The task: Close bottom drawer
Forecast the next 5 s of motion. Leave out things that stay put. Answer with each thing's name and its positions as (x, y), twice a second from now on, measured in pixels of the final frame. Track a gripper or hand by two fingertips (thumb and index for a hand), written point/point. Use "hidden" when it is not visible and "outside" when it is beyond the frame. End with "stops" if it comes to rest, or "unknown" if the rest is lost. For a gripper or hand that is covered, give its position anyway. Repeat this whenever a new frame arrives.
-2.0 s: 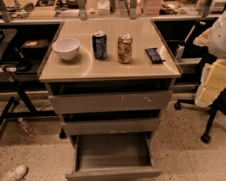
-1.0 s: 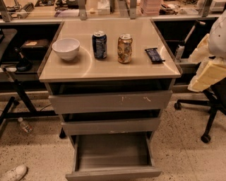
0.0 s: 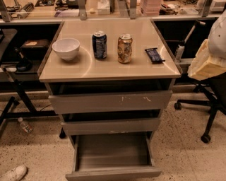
robot gripper with yellow fingers: (188, 72)/(189, 76) (182, 83)/(183, 87) (169, 107)/(170, 111) (158, 132)/(158, 137) (155, 146)/(156, 150) (151, 152)/(152, 155) (144, 165)/(144, 169) (140, 174)/(141, 177) (138, 177)/(138, 179) (135, 180)/(136, 180) (133, 180)/(134, 180)

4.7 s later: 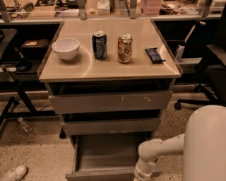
gray wooden drawer: (113, 156) (113, 156) (113, 156) (113, 155) (113, 153) (113, 152) (113, 151) (113, 151) (113, 151) (113, 148) (113, 146)
robot gripper with yellow fingers: (134, 180)/(135, 180) (133, 180)/(134, 180) (131, 180)/(132, 180) (130, 179)/(131, 180) (130, 175)/(132, 177) (130, 173)/(132, 176) (131, 171)/(133, 174) (131, 169)/(133, 172) (131, 166)/(133, 169) (132, 163)/(134, 166) (132, 162)/(134, 165)
human hand: outside outside outside outside outside outside outside outside (0, 143)/(1, 143) (0, 143)/(2, 142) (1, 141)/(6, 139)

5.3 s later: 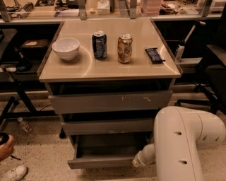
gray wooden drawer: (113, 145) (112, 141) (112, 136) (112, 135) (112, 135) (112, 135) (112, 135) (112, 132) (112, 129) stops
robot gripper with yellow fingers: (132, 162)/(135, 165) (133, 157)/(135, 160) (134, 152)/(135, 155) (134, 151)/(135, 154) (133, 151)/(135, 154) (135, 153)/(136, 156) (135, 152)/(136, 155) (131, 149)/(132, 152) (126, 145)/(127, 147) (130, 147)/(131, 150) (143, 154)/(144, 158)
human hand: (1, 139)/(10, 136) (1, 133)/(9, 129) (0, 140)/(2, 138) outside outside outside (0, 123)/(1, 121) (0, 117)/(1, 115) outside outside outside

